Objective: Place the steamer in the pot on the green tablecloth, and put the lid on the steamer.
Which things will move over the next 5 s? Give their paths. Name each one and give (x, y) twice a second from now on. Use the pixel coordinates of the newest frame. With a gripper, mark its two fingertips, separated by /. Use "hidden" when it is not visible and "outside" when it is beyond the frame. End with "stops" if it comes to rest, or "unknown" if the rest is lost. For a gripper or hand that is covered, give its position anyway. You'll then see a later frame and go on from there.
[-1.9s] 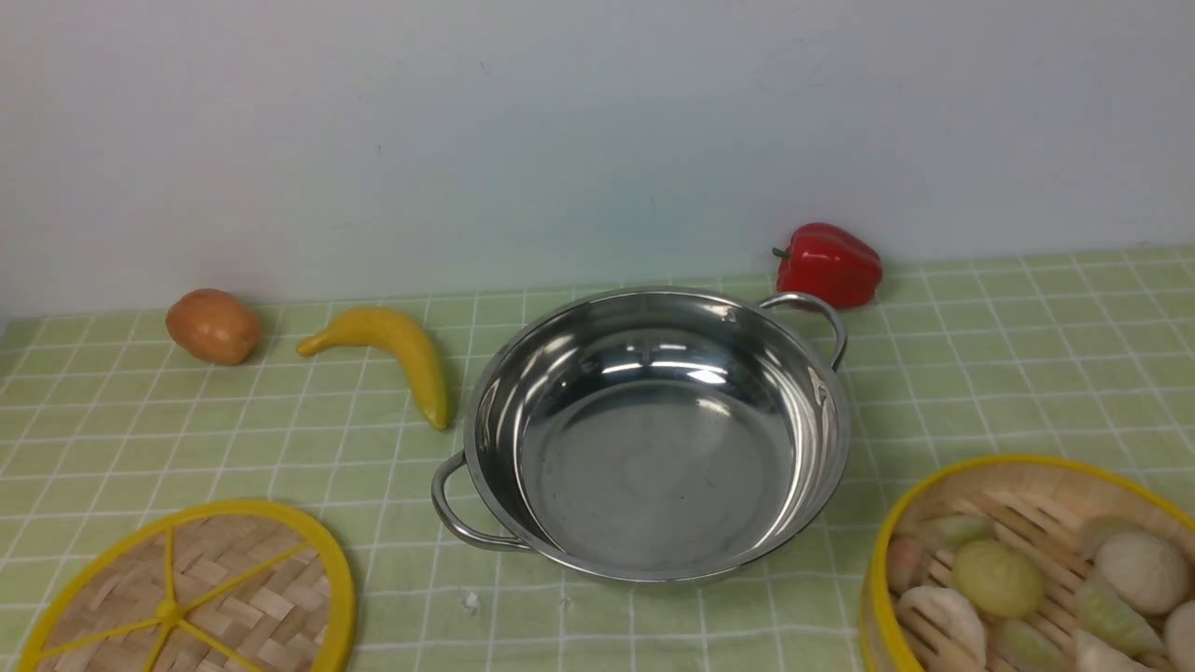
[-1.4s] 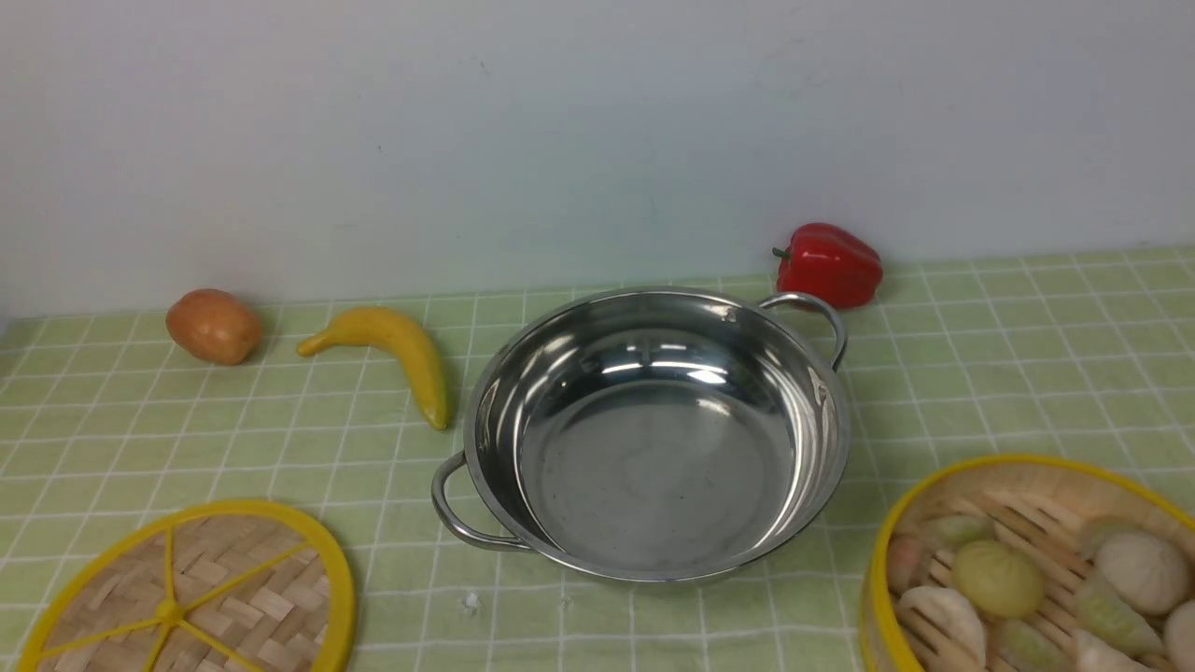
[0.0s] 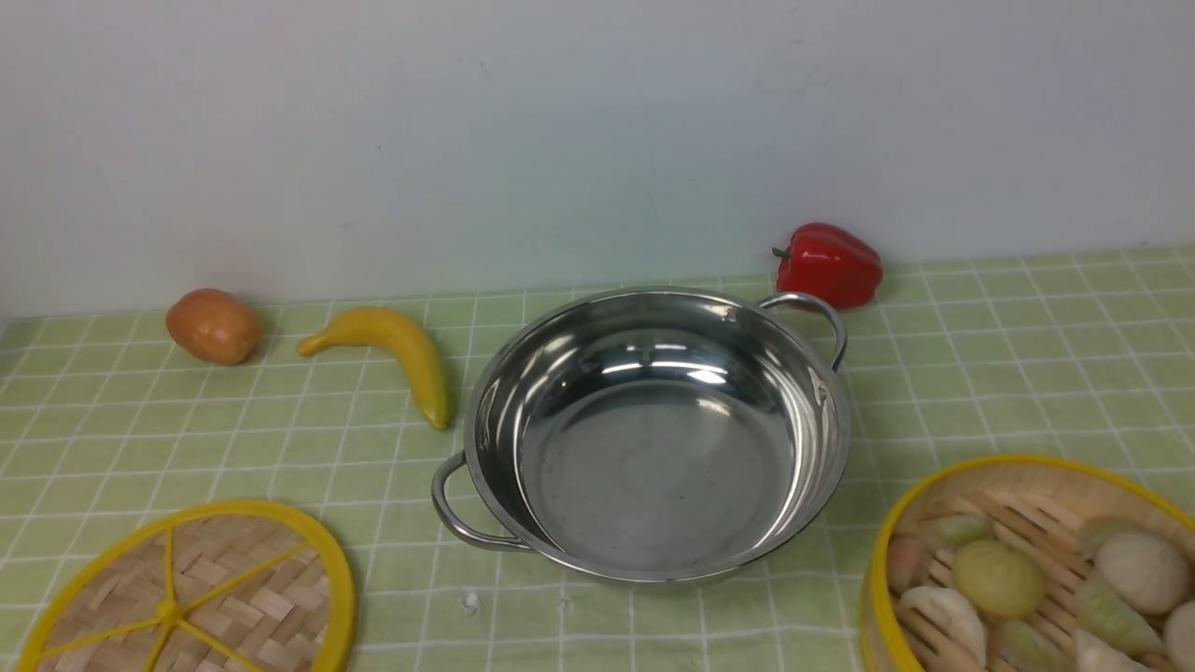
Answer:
bamboo steamer with dumplings: (1046, 597) (1046, 597) (1046, 597) (1046, 597) (1046, 597) (1046, 597) (1046, 597) (1046, 597) (967, 480) (869, 334) (724, 374)
robot's right gripper: outside outside outside outside outside outside outside outside outside (882, 447)/(888, 436) (648, 499)/(650, 488)

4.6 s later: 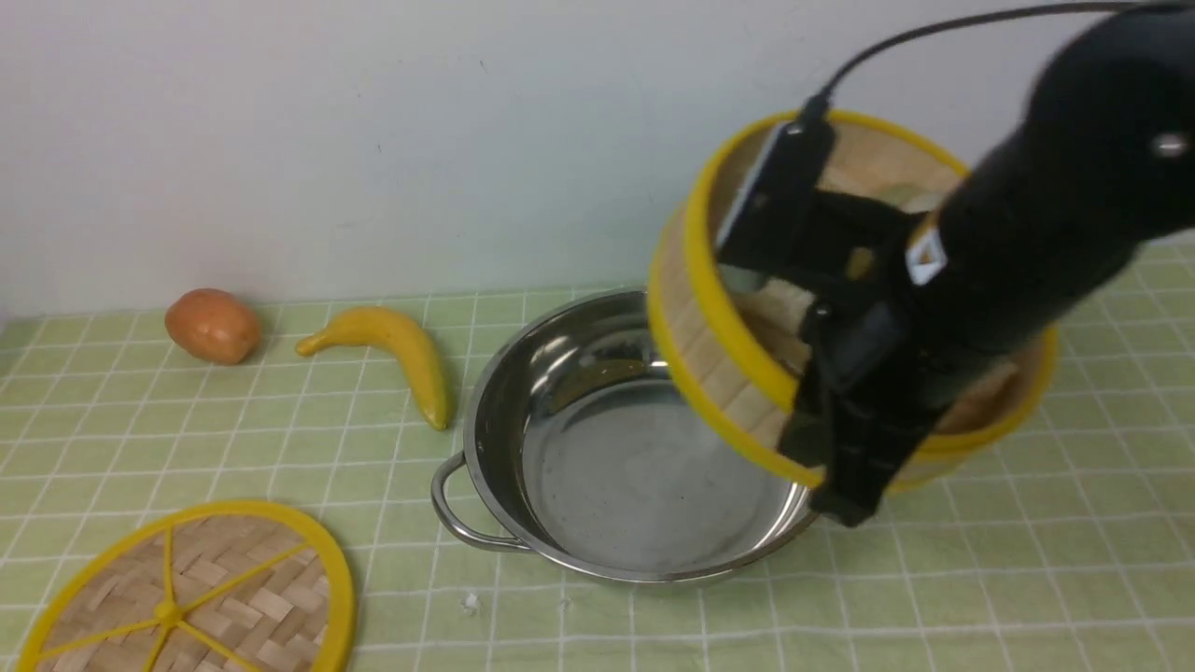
bamboo steamer with dumplings: (850, 304) (693, 392) (670, 424) (657, 442) stops
robot's right gripper: (811, 439)/(815, 428) (650, 511)/(652, 500) (661, 546)/(662, 536) (658, 565)/(667, 508) (634, 440)/(657, 384) (627, 132)/(627, 132) (810, 271)/(813, 268) outside outside outside outside

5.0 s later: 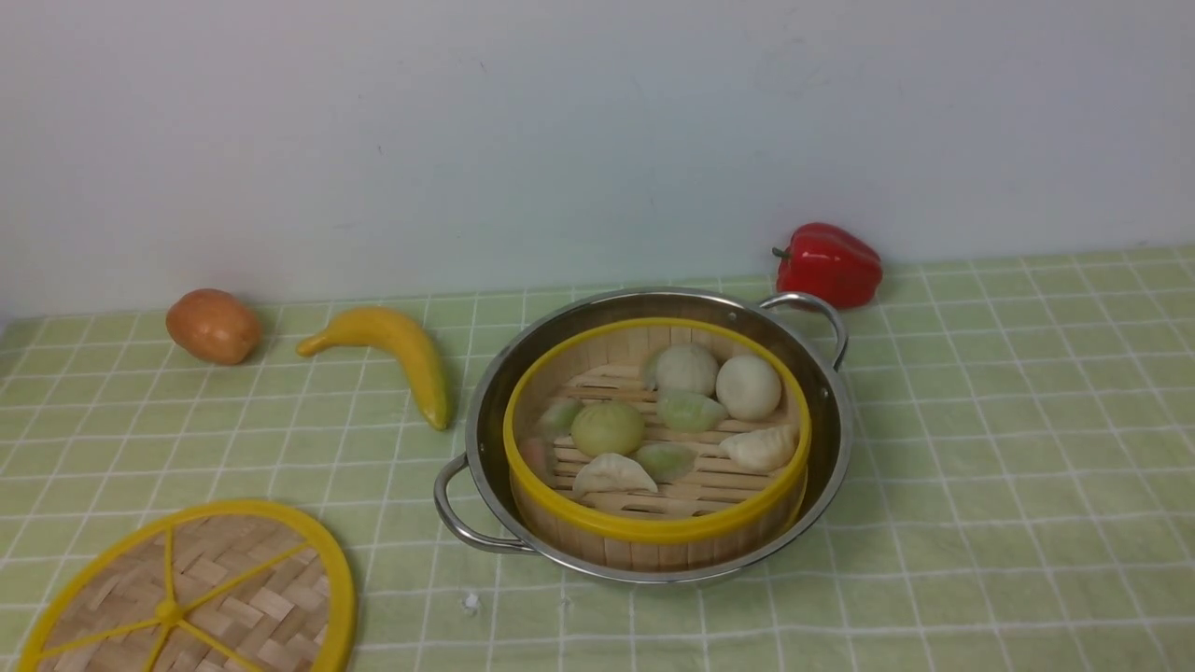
yellow-rimmed woven lid: (183, 622) (183, 622) (183, 622) (183, 622) (176, 599) (168, 570) (160, 541) (323, 403) (532, 349) (625, 363) (639, 372)
robot's left gripper: outside outside/(42, 625) outside/(18, 525) (68, 577)/(116, 570) (146, 615)/(186, 613) (160, 615)/(179, 614) (149, 568)/(169, 568) (198, 342)/(216, 348) (532, 302)/(543, 315) (623, 328)/(632, 341) (633, 332)/(642, 345)

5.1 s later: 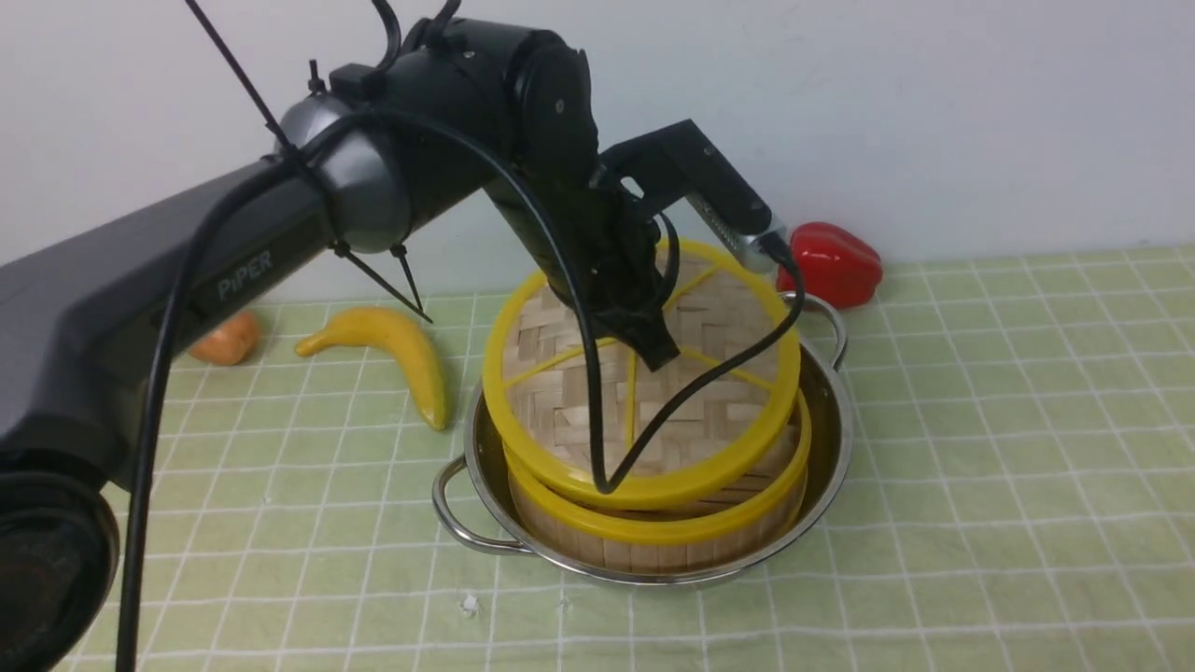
yellow-rimmed woven lid: (642, 373) (642, 373) (654, 398) (661, 404) (658, 413) (667, 411) (661, 418) (657, 420) (648, 419) stops
robot's left gripper: (637, 322)/(646, 335) (637, 317)/(646, 329) (652, 341)/(661, 353) (664, 356)/(673, 368) (637, 350)/(647, 360) (667, 349)/(676, 360) (663, 359)/(673, 369) (655, 361)/(667, 370) (636, 359)/(648, 368) (640, 351)/(651, 359) (652, 352)/(663, 361)

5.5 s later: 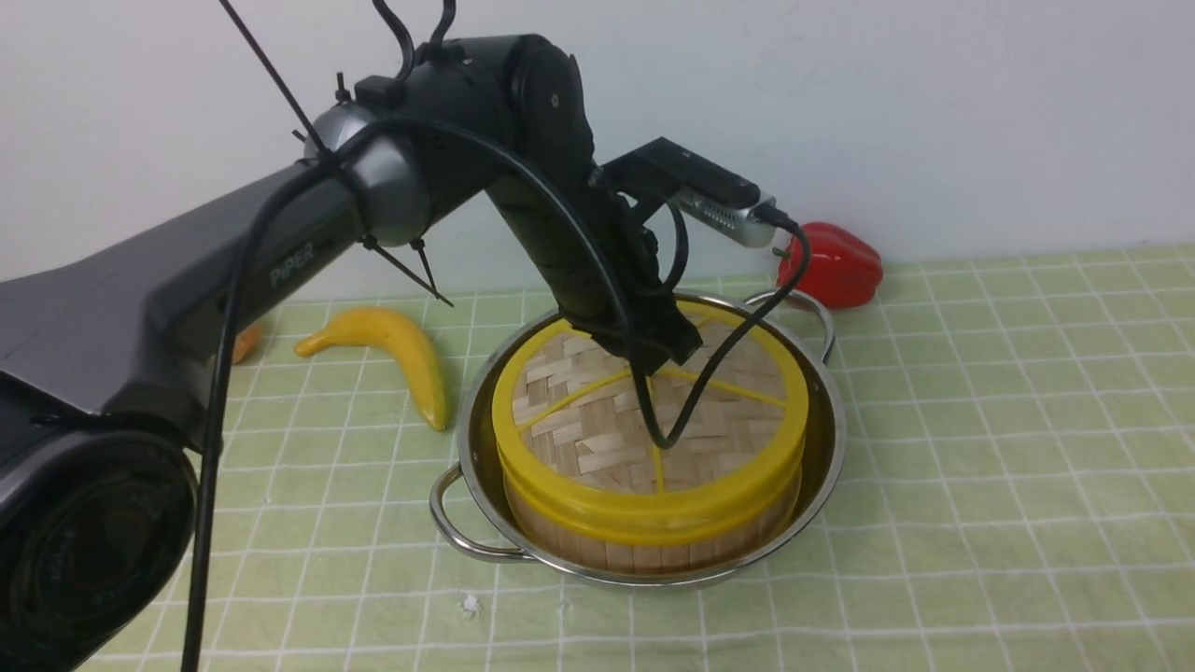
robot's left gripper: (649, 354)/(660, 363) (650, 366)/(661, 374) (641, 239)/(710, 287) outside/(697, 30) outside outside outside/(21, 597) outside stops

